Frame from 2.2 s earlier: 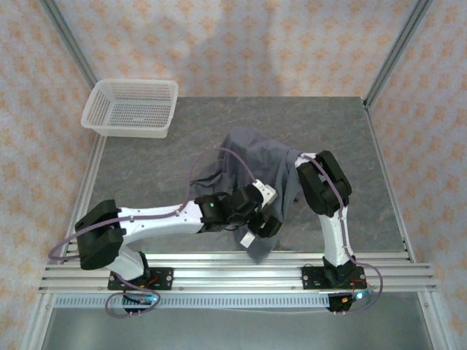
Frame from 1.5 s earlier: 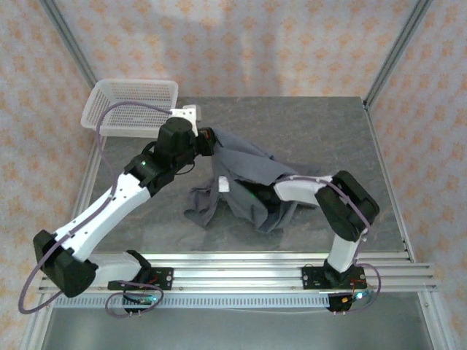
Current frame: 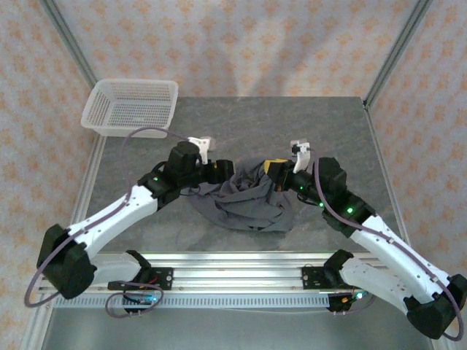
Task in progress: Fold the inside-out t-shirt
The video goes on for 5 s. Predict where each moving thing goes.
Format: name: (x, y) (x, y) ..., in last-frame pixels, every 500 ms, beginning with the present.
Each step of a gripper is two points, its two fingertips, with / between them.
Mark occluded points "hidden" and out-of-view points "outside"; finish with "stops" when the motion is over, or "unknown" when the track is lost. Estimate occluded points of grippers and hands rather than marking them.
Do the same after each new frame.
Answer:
grey t-shirt: (244, 197) (242, 200) (241, 203) (241, 203) (239, 196) (237, 187) (224, 157) (217, 150) (209, 143) (200, 153) (193, 167)
robot's left gripper: (219, 165)/(233, 165) (232, 173)/(248, 182) (231, 128)/(231, 128) (233, 177)/(246, 185) (248, 175)/(248, 175) (234, 126)/(234, 126) (221, 84)/(221, 84) (199, 60)/(199, 60) (205, 64)/(205, 64) (172, 54)/(172, 54) (197, 91)/(197, 91)
robot's right gripper: (267, 162)/(267, 162) (257, 162)/(257, 162) (265, 169)/(265, 169) (267, 172)/(267, 172) (268, 171)/(268, 171) (272, 184)/(280, 184) (257, 208)/(266, 207) (257, 189)/(270, 188) (224, 174)/(238, 168) (253, 185)/(269, 182) (238, 177)/(253, 172)

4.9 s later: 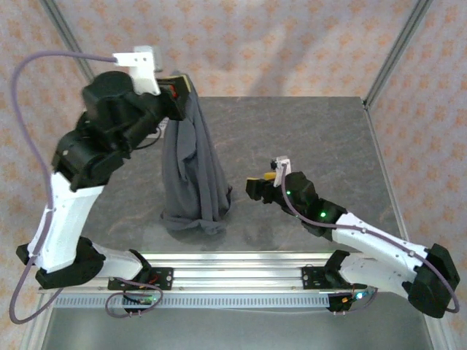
grey t-shirt: (193, 165) (196, 178) (200, 192) (204, 203) (206, 203) stops
robot's left gripper: (183, 77)/(183, 77) (210, 115)/(210, 115) (180, 120)/(189, 119) (178, 175)/(188, 172) (194, 194)/(212, 185) (208, 179)/(208, 179) (210, 173)/(210, 173) (205, 161)/(205, 161) (190, 165)/(205, 161) (212, 191)/(224, 191) (215, 178)/(215, 178)
robot's right gripper: (248, 179)/(265, 175) (210, 171)/(224, 166) (218, 176)/(218, 176) (235, 185)/(235, 185) (235, 193)/(235, 193) (245, 217)/(247, 216) (226, 188)/(241, 181) (216, 186)/(216, 186) (236, 179)/(236, 179) (237, 176)/(237, 176) (258, 174)/(258, 175)

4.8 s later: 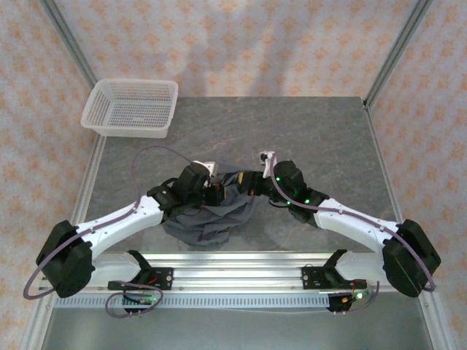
robot's left gripper: (223, 191)/(223, 191) (207, 175)/(207, 175) (202, 192)/(202, 192) (185, 192)/(185, 192) (166, 194)/(179, 190) (198, 186)/(212, 185) (203, 186)/(203, 186) (207, 179)/(207, 179) (208, 183)/(208, 183) (187, 182)/(187, 182) (183, 185)/(189, 184)
robot's right gripper: (241, 175)/(241, 175) (248, 193)/(255, 193) (229, 196)/(239, 187) (228, 197)/(228, 197) (234, 182)/(234, 182) (233, 183)/(233, 183) (238, 183)/(238, 183) (245, 206)/(255, 200) (217, 190)/(228, 178) (219, 190)/(219, 190) (224, 184)/(225, 183)

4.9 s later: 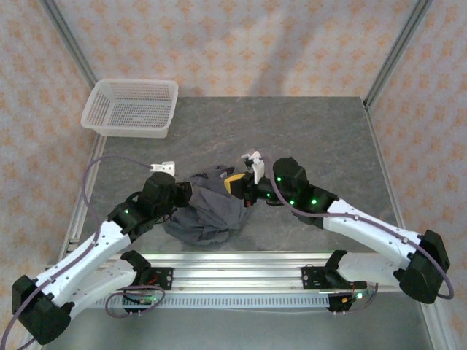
robot's left gripper: (182, 185)/(188, 185) (191, 190)/(199, 189) (201, 197)/(208, 196) (213, 191)/(213, 191) (213, 183)/(213, 183) (208, 180)/(208, 180) (210, 178)/(210, 178) (211, 177)/(211, 177) (189, 172)/(205, 169) (213, 187)/(226, 207) (228, 179)/(237, 196)
robot's right gripper: (226, 182)/(226, 182) (220, 197)/(230, 192) (221, 199)/(232, 194) (223, 206)/(234, 198) (212, 194)/(226, 183) (202, 189)/(218, 177) (201, 186)/(213, 178) (236, 181)/(240, 179) (241, 181)/(241, 181) (250, 181)/(250, 181) (247, 184)/(247, 184)

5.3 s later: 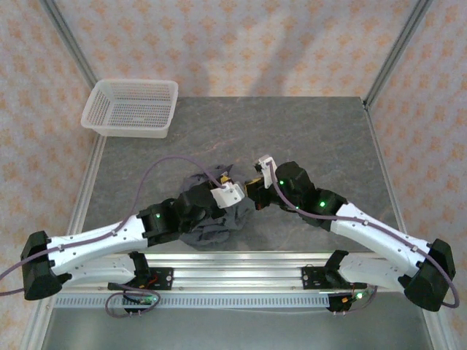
grey t-shirt: (212, 206) (212, 206) (211, 207) (210, 207) (209, 208) (209, 208) (242, 202) (266, 201) (269, 202) (269, 201) (267, 195)
robot's left gripper: (229, 180)/(234, 187) (224, 177)/(233, 193) (228, 178)/(231, 182) (241, 171)/(241, 171) (242, 170)/(242, 170) (239, 168)/(239, 168) (218, 152)/(235, 160) (199, 168)/(217, 167) (204, 184)/(222, 183) (198, 179)/(216, 178) (197, 177)/(216, 177)
robot's right gripper: (246, 186)/(246, 186) (245, 184)/(245, 184) (245, 184)/(245, 184) (252, 191)/(258, 187) (246, 194)/(257, 186) (241, 187)/(241, 187) (338, 164)/(338, 164) (286, 159)/(297, 163) (250, 163)/(263, 168) (260, 154)/(260, 154) (270, 124)/(270, 124)

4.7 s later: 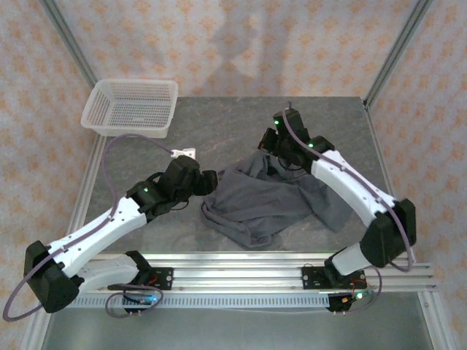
grey t-shirt: (269, 198) (266, 193) (263, 195) (245, 196) (237, 199) (235, 200) (236, 200) (238, 197) (240, 192) stops
robot's left gripper: (195, 177)/(213, 176) (206, 177)/(225, 178) (243, 183)/(248, 182) (216, 146)/(216, 146) (219, 204)/(219, 204) (183, 197)/(197, 196) (198, 181)/(213, 178) (195, 189)/(209, 185) (189, 168)/(204, 166) (212, 169)/(227, 172) (221, 164)/(232, 165)
robot's right gripper: (265, 141)/(265, 141) (276, 123)/(276, 123) (268, 131)/(268, 131) (276, 177)/(276, 177) (269, 178)/(276, 179) (230, 187)/(239, 185) (226, 170)/(230, 169) (232, 153)/(232, 153) (236, 148)/(236, 148) (237, 149)/(237, 149) (239, 152)/(239, 152)

